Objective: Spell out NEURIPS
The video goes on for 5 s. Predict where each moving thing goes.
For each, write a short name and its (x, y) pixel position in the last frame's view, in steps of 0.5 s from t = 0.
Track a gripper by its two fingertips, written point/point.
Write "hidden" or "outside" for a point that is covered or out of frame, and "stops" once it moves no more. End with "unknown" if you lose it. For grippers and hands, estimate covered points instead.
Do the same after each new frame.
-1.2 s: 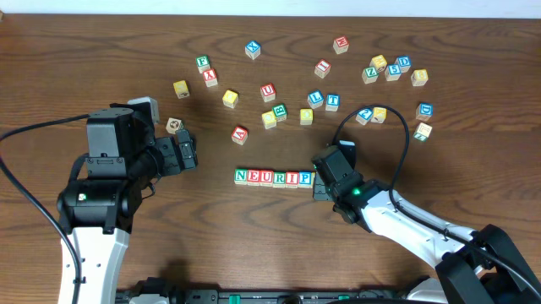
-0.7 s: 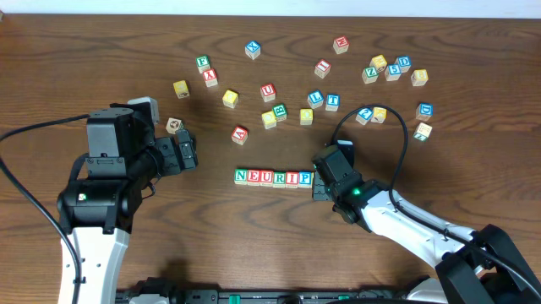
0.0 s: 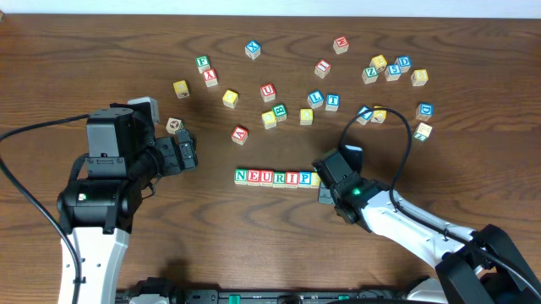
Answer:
left gripper: (142, 150)/(194, 142) (142, 150)/(194, 142) (142, 150)/(194, 142) (142, 150)/(194, 142) (142, 150)/(194, 142) (142, 150)/(194, 142) (142, 150)/(194, 142) (142, 150)/(194, 142) (134, 154)/(190, 149) (123, 161)/(181, 164) (125, 166)/(181, 170)
right gripper: (321, 180)/(336, 182) (324, 181)/(339, 184) (325, 182)/(341, 185) (336, 182)/(355, 186) (349, 187)/(375, 191) (346, 179)/(392, 185) (346, 175)/(397, 183) stops

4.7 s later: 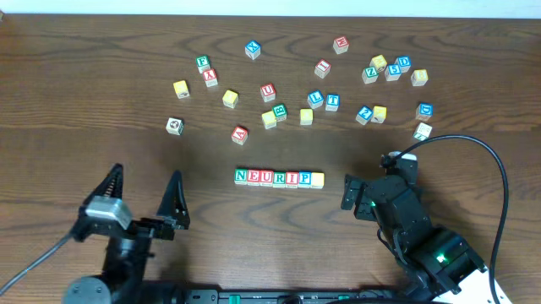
left gripper: (118, 164)/(178, 171) (130, 168)/(183, 169) (141, 172)/(188, 168) stops
right gripper: (347, 175)/(397, 182) (347, 175)/(397, 182) (347, 175)/(397, 182) (347, 175)/(397, 182) (347, 173)/(398, 181) (355, 162)/(407, 163) (371, 159)/(423, 152) (380, 175)/(432, 169) stops

